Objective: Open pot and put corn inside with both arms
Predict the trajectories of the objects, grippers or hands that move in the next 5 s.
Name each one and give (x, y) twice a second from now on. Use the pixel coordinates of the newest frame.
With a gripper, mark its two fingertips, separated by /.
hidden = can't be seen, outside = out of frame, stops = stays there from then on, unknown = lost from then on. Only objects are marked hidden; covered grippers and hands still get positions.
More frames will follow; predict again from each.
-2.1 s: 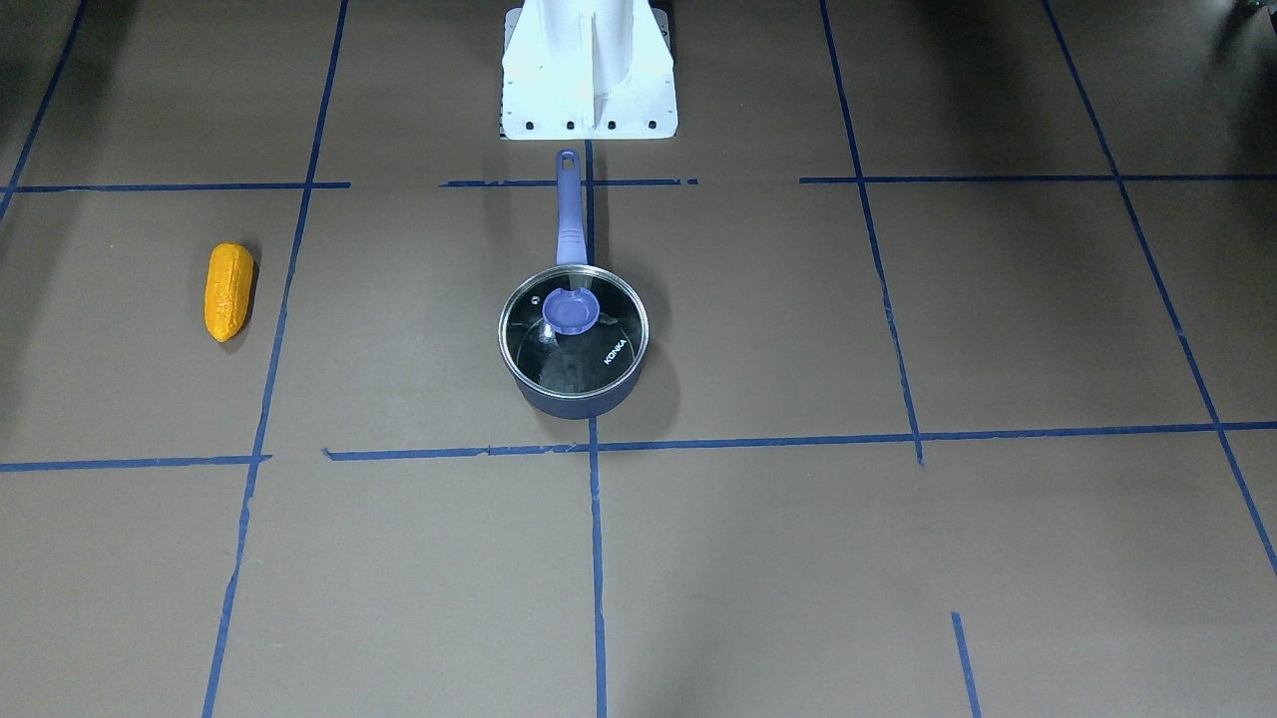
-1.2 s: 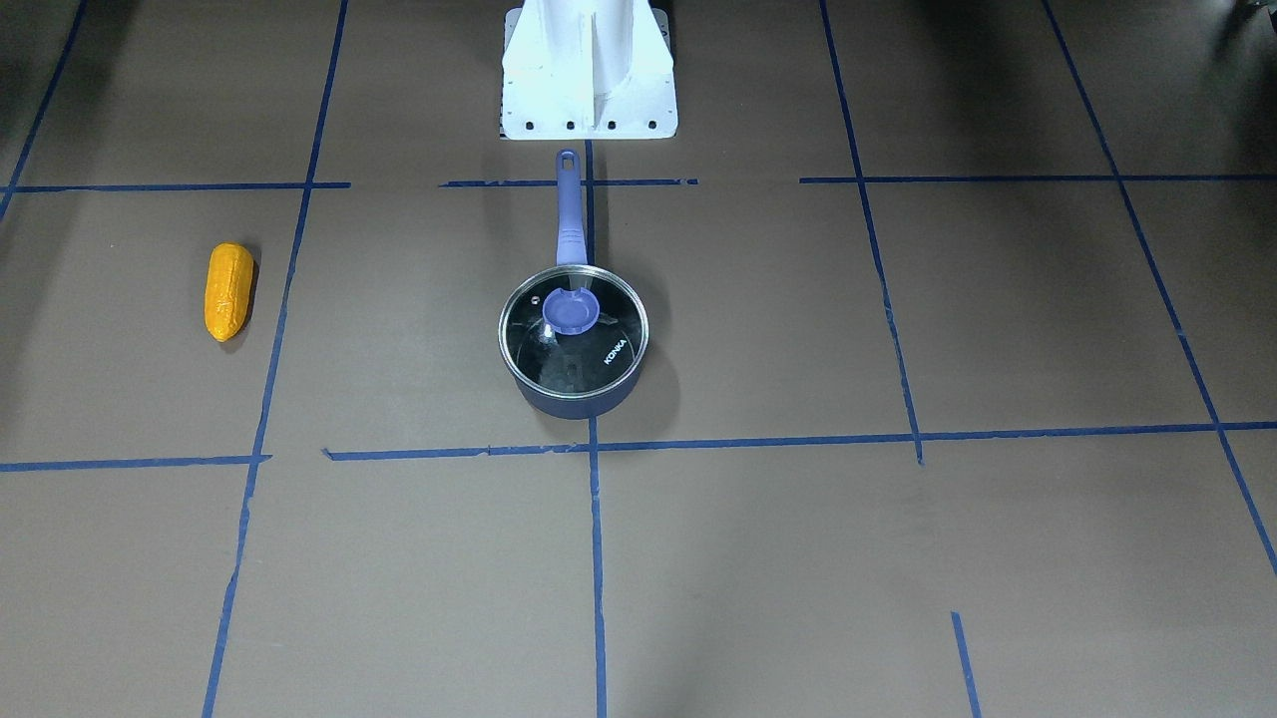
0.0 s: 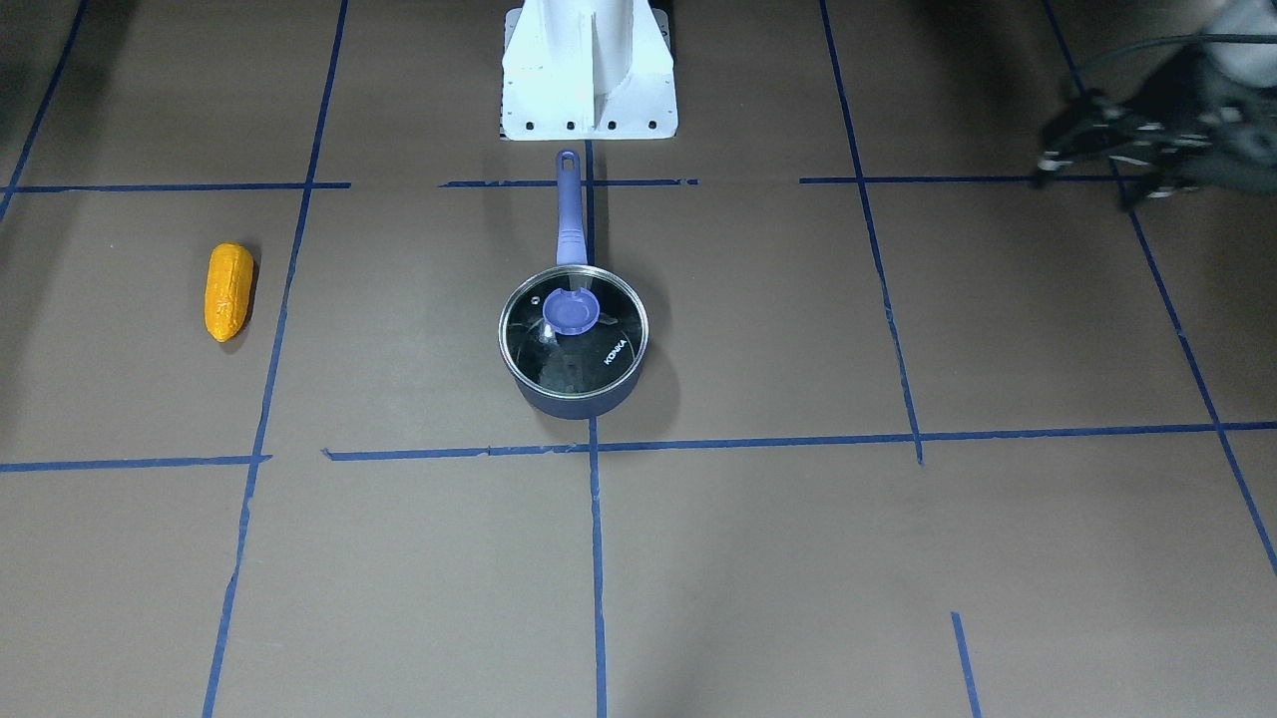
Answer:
glass lid with blue knob: (573, 329) (573, 329) (573, 329) (573, 329) (573, 329) (573, 329) (573, 329) (579, 322) (596, 302) (620, 287) (681, 296)
robot's left gripper: (1117, 204)/(1036, 184) (870, 185)/(787, 165) (704, 209)/(615, 198) (606, 260)/(520, 254) (599, 288)/(517, 285) (594, 308)/(516, 306) (602, 318)/(525, 318) (602, 318)/(528, 318) (593, 303)/(537, 303) (648, 261)/(591, 262) (741, 267)/(686, 264)

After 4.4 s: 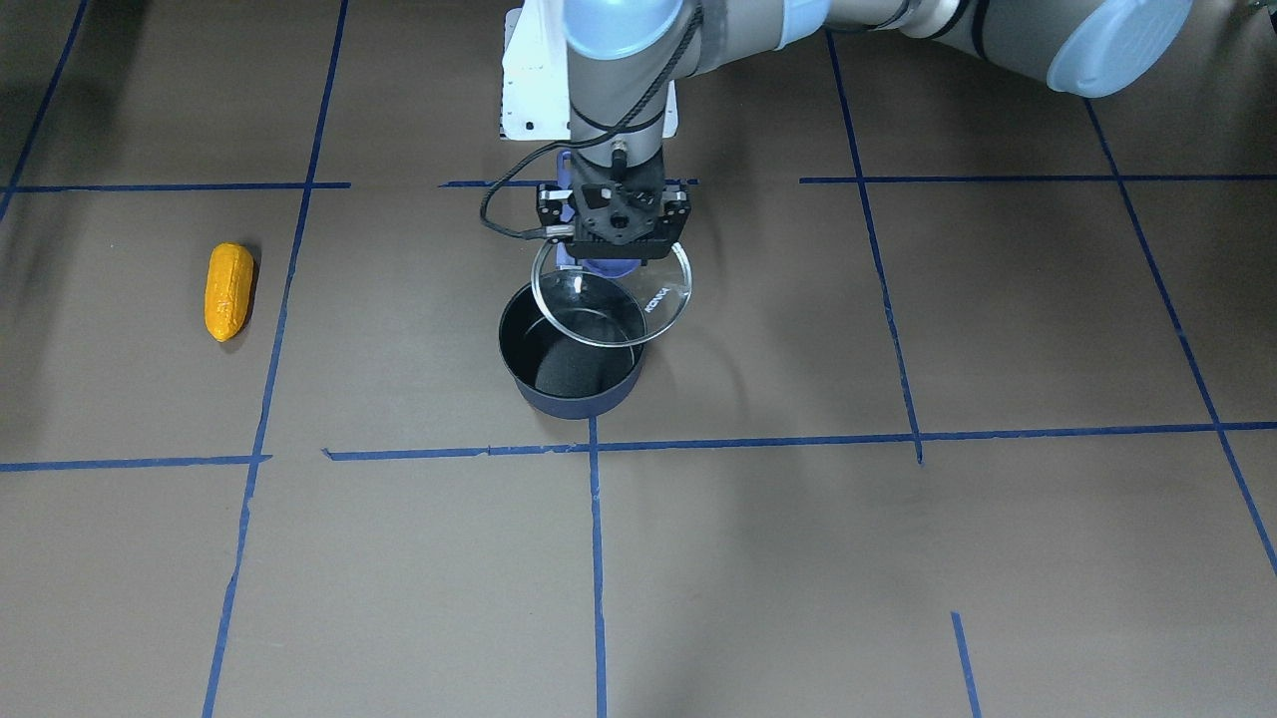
glass lid with blue knob: (611, 285) (672, 295) (732, 304) (766, 316) (773, 330) (779, 339) stops
robot's left gripper: (636, 264)/(579, 264) (728, 266)/(673, 264) (782, 279)/(729, 274) (792, 309)/(742, 305) (799, 329)/(750, 325) (807, 330)/(759, 326) (816, 327)/(753, 322) (830, 326)/(760, 322) (848, 316)/(776, 314) (854, 314)/(781, 311) (862, 303)/(787, 299)
robot's right gripper: outside outside (39, 308)/outside (152, 300)/(78, 303) (186, 298)/(115, 301) (190, 298)/(119, 301) (194, 299)/(123, 301) (217, 302)/(147, 304) (250, 291)/(181, 292) (255, 278)/(192, 279) (245, 281)/(214, 281)

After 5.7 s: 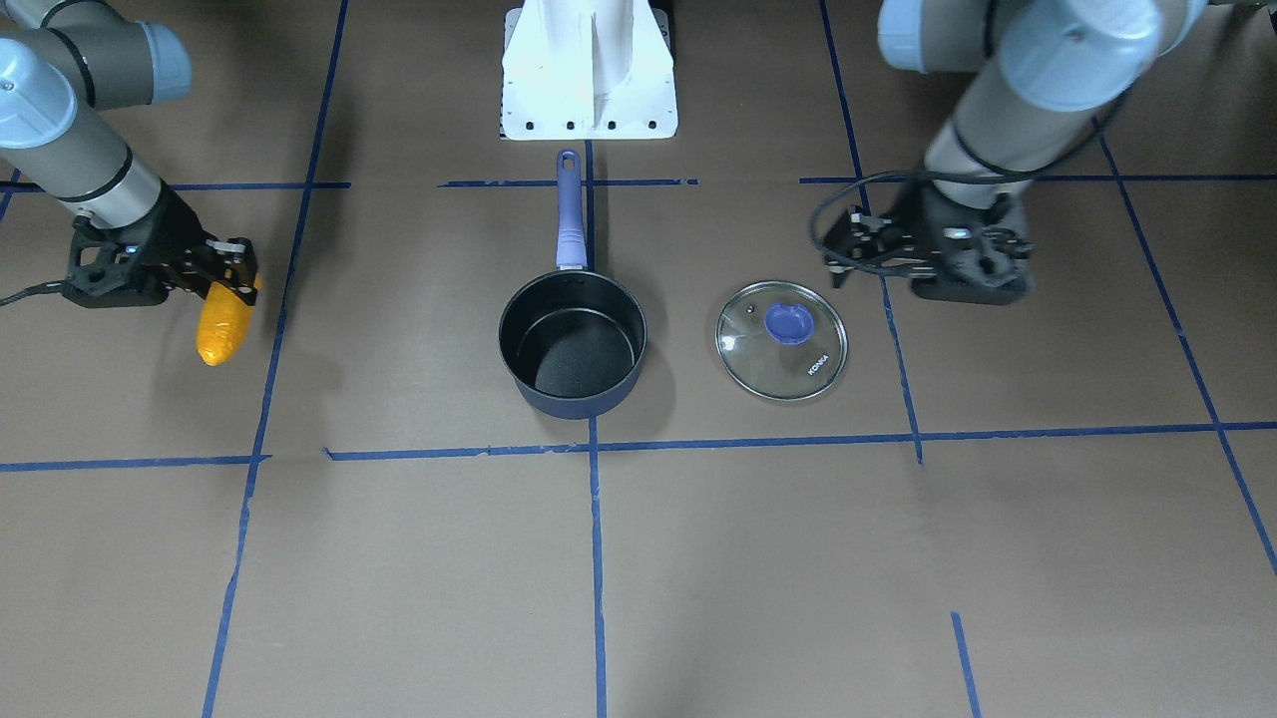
yellow corn cob: (226, 317) (346, 315) (467, 313) (561, 316) (569, 334) (575, 347) stops
robot's left gripper: (943, 290)/(861, 282) (1094, 298)/(1003, 283) (1208, 301)/(1112, 280) (1264, 297)/(1166, 275) outside/(1186, 271) outside/(1202, 269) outside outside outside stops
robot's right gripper: (265, 302)/(234, 303) (400, 285)/(366, 285) (533, 276)/(500, 274) (591, 300)/(560, 297) (594, 306)/(562, 303) (615, 300)/(543, 295) (581, 303)/(504, 300) (428, 319)/(345, 324) (239, 344)/(149, 356) (43, 351)/outside outside

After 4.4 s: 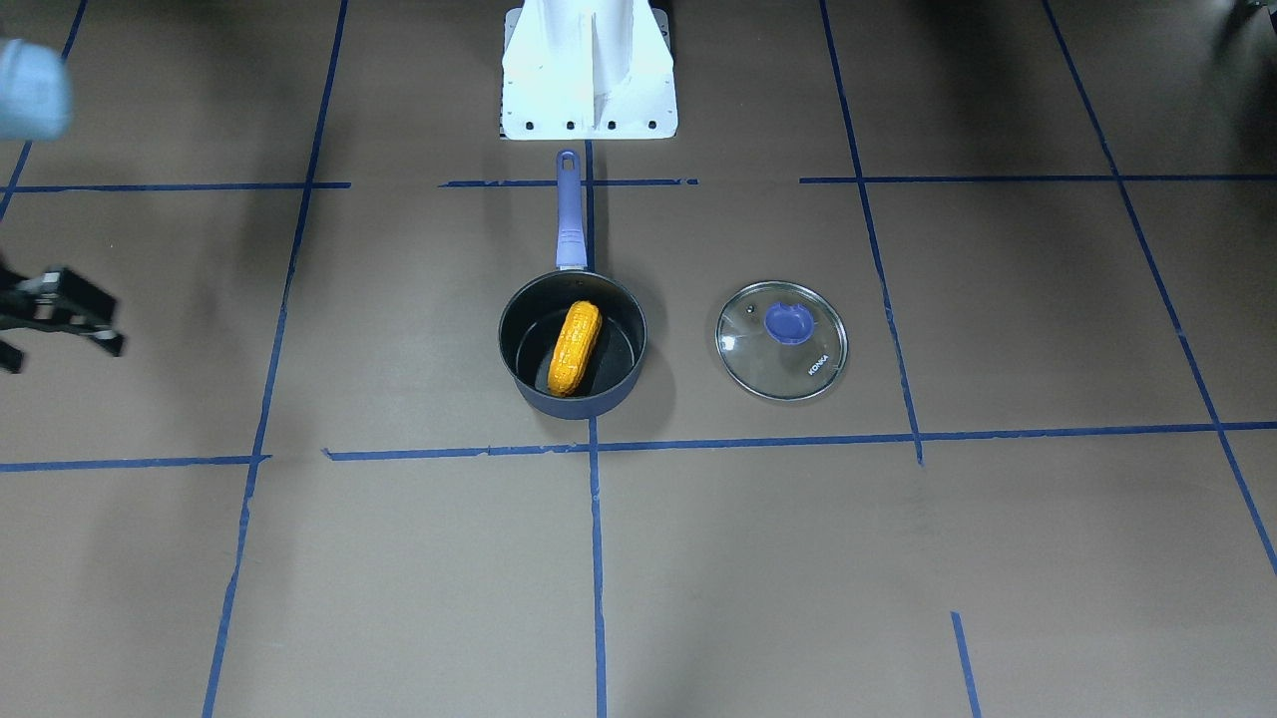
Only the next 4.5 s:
robot's right gripper: (71, 349)/outside outside outside outside outside stops

